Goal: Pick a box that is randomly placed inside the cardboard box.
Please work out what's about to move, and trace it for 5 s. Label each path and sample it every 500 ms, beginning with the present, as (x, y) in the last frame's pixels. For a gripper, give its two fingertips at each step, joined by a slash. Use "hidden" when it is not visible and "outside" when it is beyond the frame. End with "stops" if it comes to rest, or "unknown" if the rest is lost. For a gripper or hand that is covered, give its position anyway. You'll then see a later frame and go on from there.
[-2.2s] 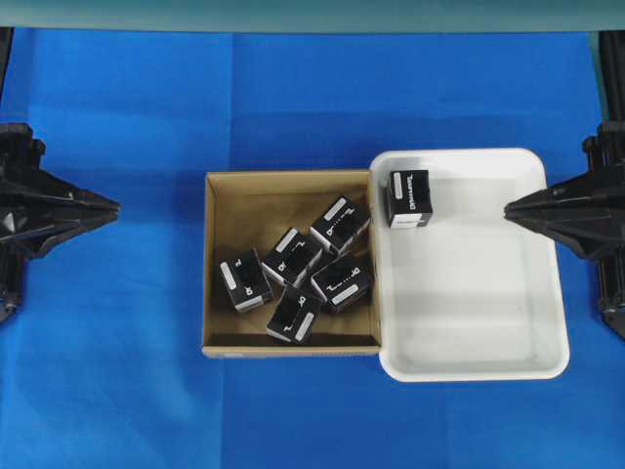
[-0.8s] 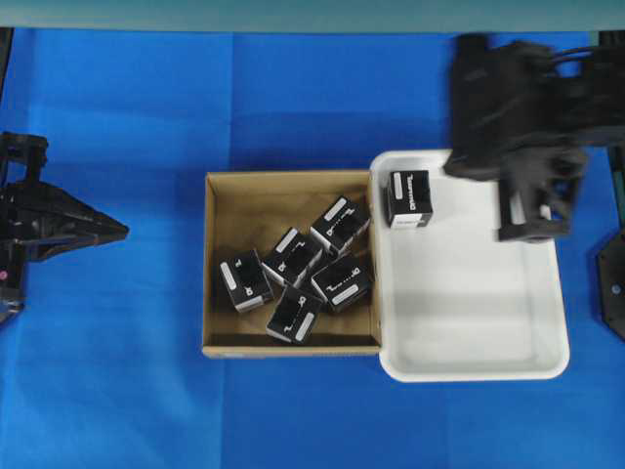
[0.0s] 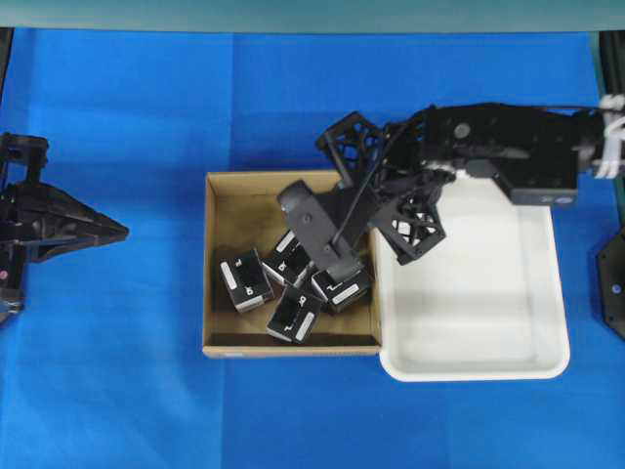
small black box with white label: hidden hidden hidden hidden hidden hidden hidden hidden (457, 144) (477, 158) (481, 174)
robot's right gripper: (350, 208)/(348, 206) (350, 219)/(339, 207) (357, 240)/(315, 190) (360, 249)/(319, 201) (356, 250)/(317, 203) (354, 249)/(328, 220) (340, 238)/(314, 207) (349, 175)/(330, 131) (456, 165)/(450, 117) (497, 178)/(491, 132) (481, 190)/(478, 149)

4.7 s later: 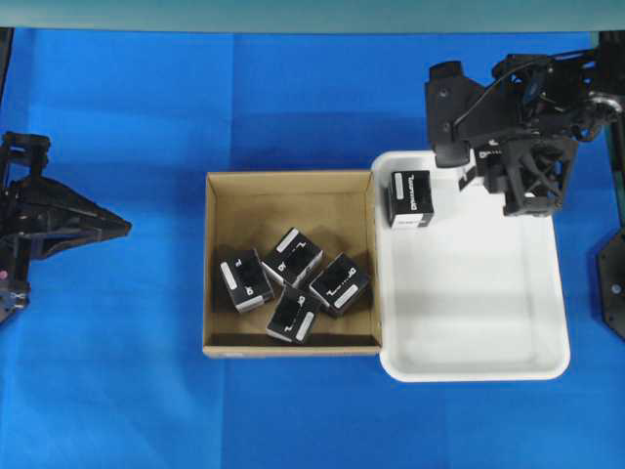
small black box with white label: (485, 164) (477, 181) (469, 187) (464, 190) stops
robot's left gripper: (130, 226)/(130, 226) (130, 226)/(130, 226) (134, 228)/(134, 228) (135, 229)/(135, 229) (135, 229)/(135, 229) (134, 229)/(134, 229) (129, 227)/(129, 227) (130, 227)/(130, 227) (129, 226)/(129, 226) (128, 226)/(128, 226) (117, 221)/(117, 221)
robot's right gripper: (488, 180)/(483, 136) (477, 195)/(474, 155) (456, 204)/(452, 167) (457, 205)/(452, 168) (456, 215)/(453, 156) (471, 171)/(477, 99) (487, 166)/(504, 88) (485, 176)/(502, 98) (495, 197)/(510, 119) (505, 238)/(508, 155) (531, 236)/(532, 141)

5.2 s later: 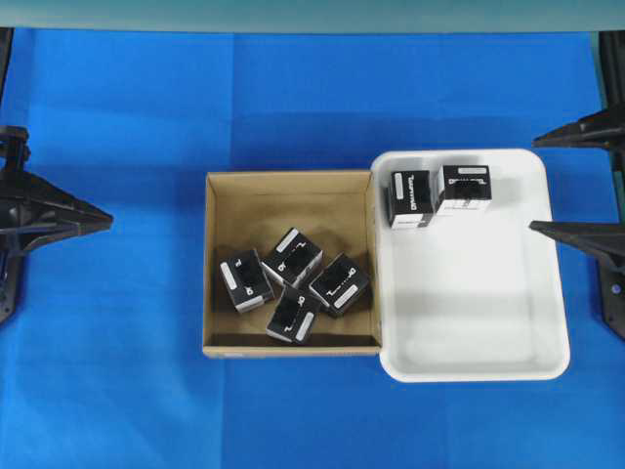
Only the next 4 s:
robot's right gripper: (542, 233)/(543, 137) (544, 234)/(545, 138) (543, 234)/(545, 138) (544, 234)/(544, 140) (544, 238)/(543, 143) (545, 238)/(543, 143) (553, 245)/(551, 152) (561, 245)/(559, 151) (567, 246)/(564, 154)

